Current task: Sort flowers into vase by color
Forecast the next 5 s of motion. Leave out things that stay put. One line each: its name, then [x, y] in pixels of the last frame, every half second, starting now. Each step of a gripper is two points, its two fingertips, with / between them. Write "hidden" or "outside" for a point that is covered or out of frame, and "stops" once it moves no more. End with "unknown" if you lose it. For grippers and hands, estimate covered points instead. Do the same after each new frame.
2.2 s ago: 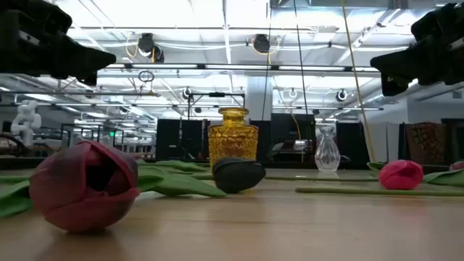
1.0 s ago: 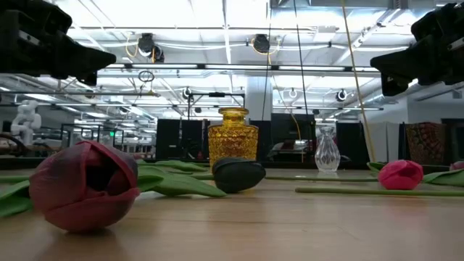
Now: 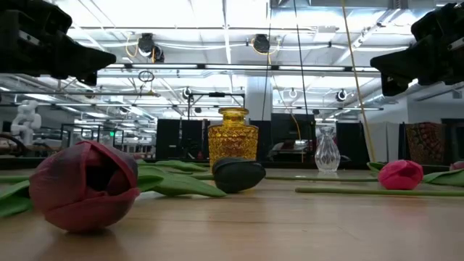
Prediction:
robot's left gripper: [114, 61]/[114, 61] [114, 61]/[114, 61] [114, 61]/[114, 61] [114, 61]/[114, 61] [114, 61]/[114, 61] [114, 61]/[114, 61] [115, 61]/[114, 60] [115, 61]/[115, 60] [117, 60]/[117, 60] [128, 24]/[128, 24] [166, 17]/[166, 16]
robot's right gripper: [371, 63]/[371, 63] [371, 63]/[371, 63] [371, 63]/[371, 63] [371, 63]/[371, 63] [371, 62]/[371, 62] [367, 52]/[367, 52] outside [326, 1]/[326, 1] [329, 88]/[329, 88] [328, 104]/[327, 106] [326, 101]/[324, 106]

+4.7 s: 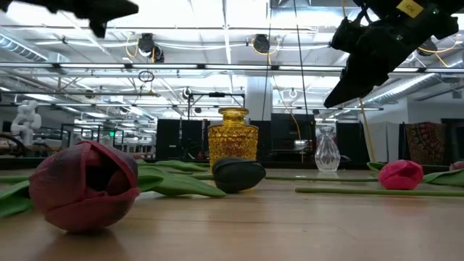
bright pink tulip: [397, 174] [397, 174] [397, 174] [397, 174] [397, 174] [397, 174] [397, 174] [396, 174] [359, 166] [325, 80] [299, 44]
robot's left gripper: [141, 11]/[141, 11] [172, 26]/[172, 25] [170, 25]/[170, 24] [165, 21]/[165, 19] [163, 18]/[162, 17] [159, 27]/[158, 26] [159, 27]/[158, 26] [159, 27]/[158, 26] [159, 27]/[158, 26] [161, 28]/[160, 27] [176, 4]/[176, 2]
robot's right gripper: [326, 102]/[324, 106] [322, 98]/[320, 102] [336, 107]/[331, 112] [371, 121]/[357, 124] [393, 154]/[375, 152] [391, 173]/[370, 168] [390, 173]/[373, 169] [399, 188]/[381, 184] [388, 180]/[387, 180] [351, 107]/[350, 107] outside

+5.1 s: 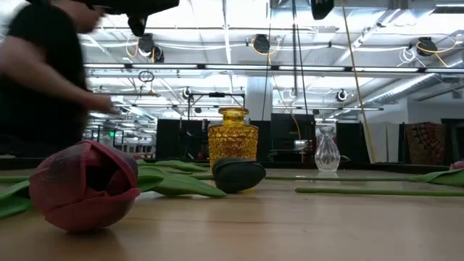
bright pink tulip: [294, 40] [269, 40] [264, 42] [262, 42] [262, 41] [263, 43] [264, 44] [264, 44] [265, 44] [272, 44] [291, 43]
robot's left gripper: [179, 2]/[179, 0] outside outside outside [265, 9]/outside [269, 15]/[273, 0] [270, 17]/[270, 16] [270, 17]/[270, 16] [270, 17]/[270, 16] [269, 19]/[270, 14] [257, 38]/[261, 26]
robot's right gripper: outside outside outside outside outside outside outside outside/[267, 6] outside/[264, 6] [265, 4]/[265, 5] [294, 14]/[294, 14]

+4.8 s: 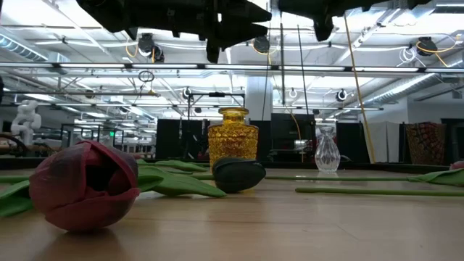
bright pink tulip: [282, 45] [304, 41] [313, 46] [311, 58] [312, 75] [312, 86] [311, 93] stops
robot's left gripper: [266, 29]/[270, 17] [239, 40]/[242, 30] [224, 55]/[226, 48] [224, 55]/[227, 47] [224, 55]/[227, 47] [224, 55]/[227, 47] [222, 58]/[225, 50] [174, 107]/[175, 103] [154, 118]/[160, 117] [121, 144]/[129, 147] [103, 137]/[113, 141]
robot's right gripper: [279, 6]/[279, 6] [310, 33]/[310, 33] [312, 58]/[312, 58] [312, 70]/[312, 70] [310, 85]/[311, 85] [319, 97]/[326, 97] [329, 68]/[339, 74] [330, 36]/[332, 51] [337, 26]/[335, 45] stops

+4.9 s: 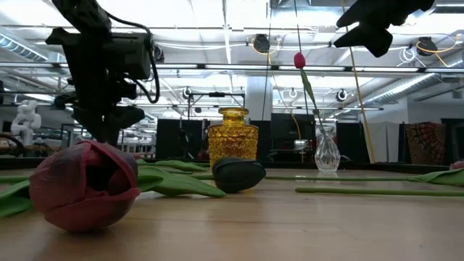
pink tulip: [130, 161] [130, 161] [130, 161] [130, 161] hidden hidden hidden [132, 90] [138, 65] [147, 25] [201, 29]
robot's left gripper: [104, 141]/[114, 145] [98, 140]/[109, 144] [107, 145]/[120, 146] [101, 149]/[115, 148] [104, 163]/[118, 162] [101, 166]/[108, 167] [105, 157]/[106, 157] [125, 106]/[126, 106] [172, 16]/[172, 15] outside outside
robot's right gripper: [337, 26]/[335, 45] [337, 26]/[335, 45] [337, 27]/[335, 46] [337, 27]/[335, 46] [337, 27]/[335, 46] [338, 28]/[336, 47] [338, 28]/[336, 47] [338, 28]/[336, 47] [325, 4]/[321, 26] outside outside

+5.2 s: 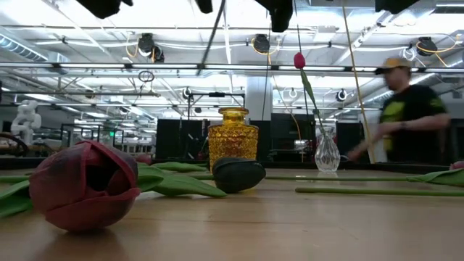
pink tulip: [212, 35] [228, 35] [215, 26] [218, 29] [221, 34] [226, 40] [257, 39] [309, 40] [331, 42] [340, 50] [339, 62]
robot's right gripper: outside outside outside outside outside outside outside outside [327, 33]/[327, 33] [337, 56]/[337, 56] [335, 69]/[335, 69]

